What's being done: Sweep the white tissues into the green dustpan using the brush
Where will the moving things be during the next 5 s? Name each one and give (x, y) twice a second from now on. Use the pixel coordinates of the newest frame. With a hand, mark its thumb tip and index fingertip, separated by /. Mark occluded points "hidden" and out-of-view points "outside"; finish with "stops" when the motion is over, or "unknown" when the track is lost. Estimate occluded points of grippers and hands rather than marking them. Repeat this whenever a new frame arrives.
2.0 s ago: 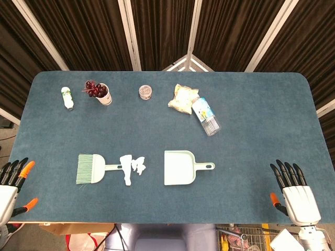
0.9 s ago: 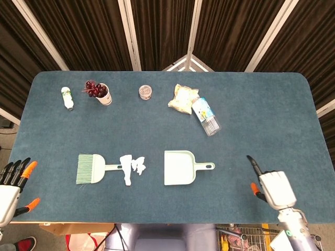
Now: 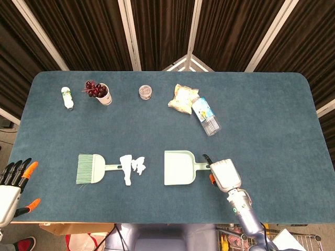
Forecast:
green dustpan: (185, 168) (185, 168) (185, 168) (184, 165) (186, 161) (189, 160) stops
left robot hand: (40, 199)/(37, 163) (40, 199)/(38, 163) (41, 199)/(39, 162) (46, 200)/(45, 163) (71, 186)/(77, 150) (92, 175)/(97, 153) (105, 173)/(110, 154) (109, 173)/(114, 153) (109, 173)/(114, 154) (109, 173)/(112, 156) (111, 172)/(114, 156)
right robot hand: (211, 175)/(204, 155) (208, 172)/(204, 156) (207, 172)/(204, 157) (207, 169)/(203, 155) (209, 165)/(205, 151) (212, 164)/(207, 149) stops

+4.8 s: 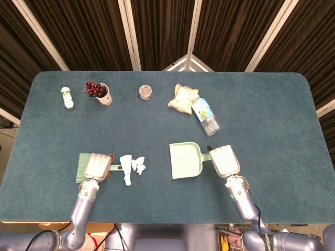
green hand brush: (98, 168) (106, 164) (114, 162) (123, 165) (132, 166) (139, 166) (152, 167) (167, 162) (170, 159) (170, 157) (156, 156)
long twisted white tissue: (126, 168) (127, 168) (128, 168) (129, 169) (130, 169) (131, 169) hidden (158, 163) (159, 165) (153, 169) (148, 170)
crumpled white tissue: (139, 165) (139, 165) (139, 165) (139, 165) (139, 165) (140, 166) hidden hidden hidden (160, 163) (160, 163)
left robot hand: (109, 173)/(112, 156) (115, 170)/(117, 156) (122, 169)/(123, 157) (130, 170)/(131, 160) (139, 172)/(140, 162) (145, 172)/(146, 163) (160, 173)/(161, 164) (174, 168)/(175, 159) (177, 166)/(177, 157) (175, 165)/(176, 156) (161, 165)/(162, 155)
right robot hand: (214, 162)/(209, 147) (213, 162)/(207, 148) (212, 163)/(206, 148) (211, 163)/(205, 148) (210, 163)/(204, 149) stops

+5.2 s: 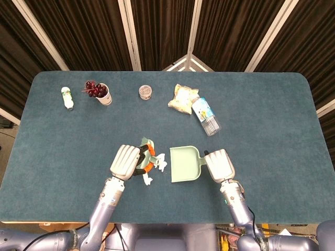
green hand brush: (146, 156) (146, 161) (156, 165) (176, 166) (185, 164) (187, 161) (187, 157) (184, 151) (177, 147) (167, 146) (128, 144)
long twisted white tissue: (147, 170) (147, 170) (150, 171) hidden hidden hidden (170, 168) stops
crumpled white tissue: (160, 163) (160, 163) (161, 162) (178, 165) (184, 167) (184, 167) (183, 167) (184, 167) stops
left robot hand: (152, 164)/(153, 154) (149, 168)/(151, 159) (160, 174)/(161, 164) (178, 175)/(181, 165) (187, 174)/(189, 165) (187, 172)/(190, 162) (186, 170)/(189, 158) (182, 167)/(187, 154) (175, 164)/(179, 151) (162, 163)/(169, 150) (129, 152)/(136, 140)
right robot hand: (210, 166)/(206, 152) (208, 168)/(204, 153) (209, 168)/(205, 153) (209, 167)/(204, 153) (208, 167)/(203, 152) (208, 167)/(203, 152) (208, 168)/(203, 153) (208, 168)/(200, 146) (211, 167)/(202, 143) (215, 167)/(206, 141) (216, 166)/(206, 140)

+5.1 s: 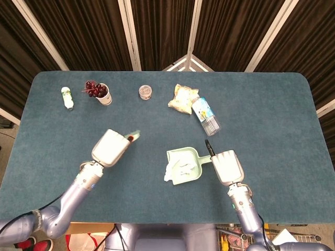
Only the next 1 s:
green hand brush: (123, 144) (114, 160) (115, 165)
left robot hand: (125, 151)/(131, 139) (103, 152)/(120, 122) (98, 152)/(106, 116)

